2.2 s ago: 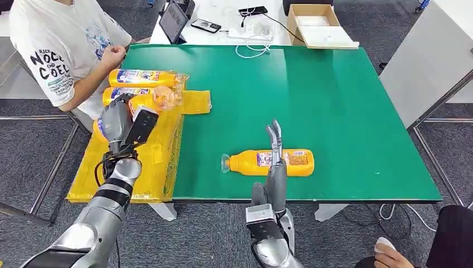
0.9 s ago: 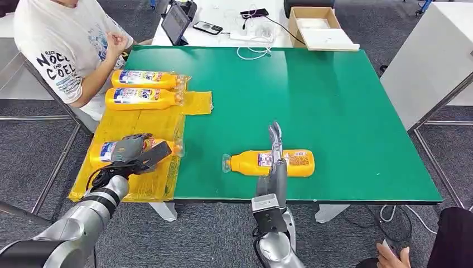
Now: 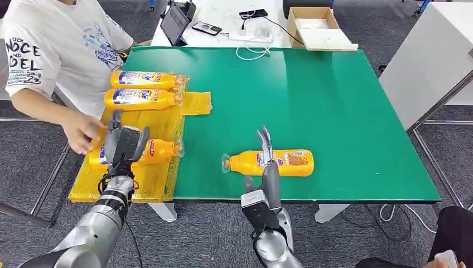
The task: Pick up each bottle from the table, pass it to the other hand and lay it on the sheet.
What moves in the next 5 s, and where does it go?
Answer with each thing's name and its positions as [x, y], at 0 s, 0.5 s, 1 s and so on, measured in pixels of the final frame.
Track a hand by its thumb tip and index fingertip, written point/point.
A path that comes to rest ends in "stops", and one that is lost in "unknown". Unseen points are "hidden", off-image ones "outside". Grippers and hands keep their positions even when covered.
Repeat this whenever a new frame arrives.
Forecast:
orange detergent bottle: [134, 152] [136, 134] [138, 116] stops
orange detergent bottle: [271, 163] [271, 163] [271, 162] [271, 161] [271, 159] [272, 155] [270, 154] [265, 149] [287, 128] [308, 107] [275, 127]
left robot hand: [147, 129]/[118, 111] [153, 133]/[109, 108] [174, 151]/[137, 118] [183, 154]/[149, 120] [185, 155]/[154, 121] [187, 156]/[156, 122] [189, 157]/[158, 124] [190, 158]/[159, 126] [193, 162]/[164, 132] [195, 166]/[168, 139] [198, 167]/[177, 140]
right robot hand: [248, 178]/[259, 131] [238, 175]/[259, 133] [269, 160]/[279, 125] [269, 171]/[276, 133] [277, 173]/[281, 135] [295, 179]/[294, 141] [298, 179]/[295, 144] [289, 175]/[289, 145] [295, 163]/[313, 135] [301, 151]/[337, 125] [275, 168]/[306, 138]
human hand (person in white shirt) on the left: [104, 127]/[98, 139] [100, 120]/[96, 140] [107, 80]/[113, 91] [110, 49]/[117, 55] [111, 50]/[118, 57] [115, 50]/[121, 56] [116, 51]/[122, 56] [117, 53]/[123, 57] stops

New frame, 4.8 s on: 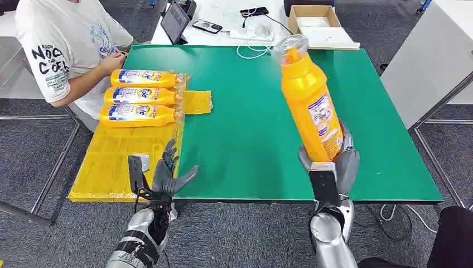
orange detergent bottle: [311, 104] [220, 161] [214, 169] [216, 161] [208, 161] [206, 165] [205, 166] [197, 169] [187, 169] [184, 169] [175, 148]
left robot hand: [198, 167]/[174, 140] [197, 168]/[182, 141] [193, 170]/[193, 131] [200, 171]/[188, 135] [204, 174]/[195, 128] [205, 175]/[198, 127] [208, 177]/[200, 130] [217, 183]/[205, 138] [209, 180]/[202, 149] [206, 178]/[200, 154] [196, 157]/[167, 139]
right robot hand: [301, 149]/[341, 123] [236, 198]/[254, 160] [230, 208]/[245, 170] [230, 201]/[246, 163] [223, 200]/[240, 163] [220, 202]/[235, 165] [219, 203]/[234, 166] [213, 204]/[225, 167] [207, 203]/[215, 166] [204, 205]/[213, 163] [197, 211]/[209, 164]
human hand (person in white shirt) on the left: [119, 53]/[126, 56] [119, 53]/[126, 56] [119, 53]/[126, 56] [119, 53]/[126, 56] [119, 53]/[126, 56] [119, 53]/[126, 56] [125, 47]/[132, 50] [150, 30]/[159, 32] [157, 27]/[168, 31] [161, 27]/[173, 30] [162, 27]/[174, 29]

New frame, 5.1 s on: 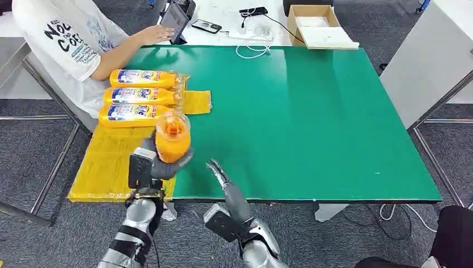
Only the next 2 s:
orange detergent bottle: [172, 141] [147, 133] [134, 154] [133, 156] [137, 153]
left robot hand: [192, 150]/[157, 133] [159, 146]/[132, 122] [146, 162]/[137, 138] [146, 167]/[139, 139] [152, 163]/[142, 137]
right robot hand: [194, 212]/[208, 164] [249, 191]/[261, 136] [274, 203]/[299, 127] [272, 200]/[292, 128] [269, 199]/[287, 129]
human hand (seated person) on the right: outside [406, 261]/[390, 258] [398, 255]/[380, 252] [410, 251]/[381, 247] [415, 252]/[386, 248]

